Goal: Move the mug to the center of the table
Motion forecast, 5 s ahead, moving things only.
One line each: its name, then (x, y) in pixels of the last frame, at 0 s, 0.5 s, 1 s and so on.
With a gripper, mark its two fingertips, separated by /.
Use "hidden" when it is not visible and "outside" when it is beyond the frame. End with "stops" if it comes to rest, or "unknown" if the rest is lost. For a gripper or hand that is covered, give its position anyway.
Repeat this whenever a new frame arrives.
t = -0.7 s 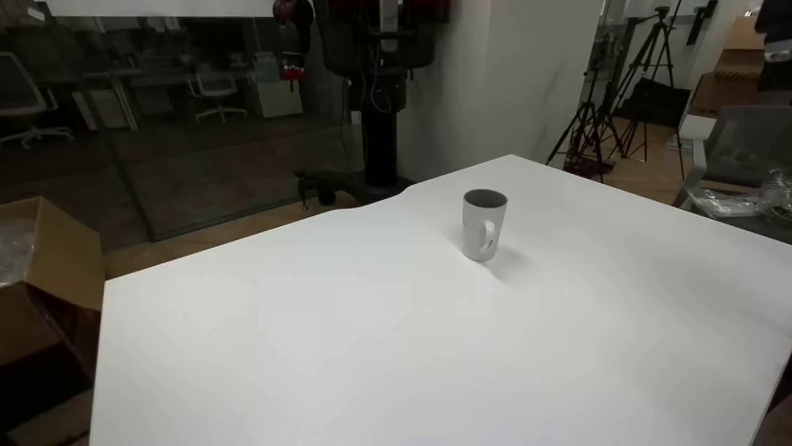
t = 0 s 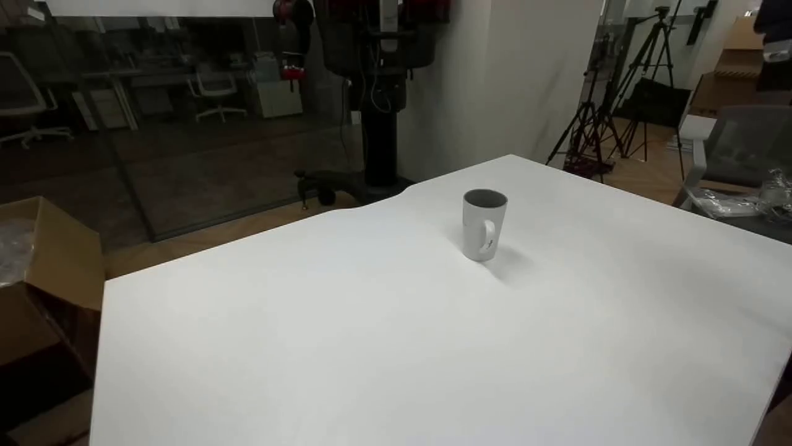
gripper: outside/(774, 91) (772, 104)/(727, 92) (657, 108)/(609, 111) (639, 101)/(593, 106) (602, 125)/(560, 132) (595, 136)/(555, 145) (575, 151)/(534, 156) (562, 158)/(521, 162) (542, 178)/(500, 181) (525, 191)/(483, 194) (509, 203)/(482, 206)

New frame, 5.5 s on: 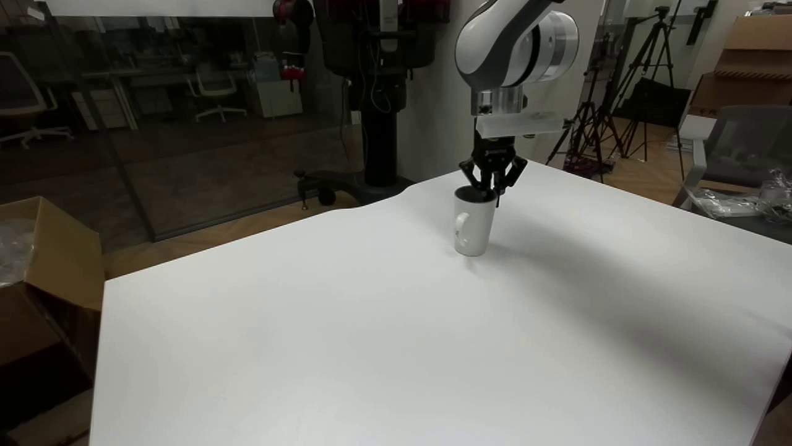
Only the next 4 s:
white mug: (474, 221) (468, 218) (468, 218) (475, 222) (487, 235) (499, 251) (497, 263) stops
gripper: (495, 206)/(487, 207) (489, 204)/(485, 205) (489, 204)/(485, 205) (491, 205)/(487, 206) (521, 215)/(516, 216) (524, 232)/(519, 233) (520, 246)/(515, 246) (522, 248)/(517, 249) (532, 244)/(509, 248)

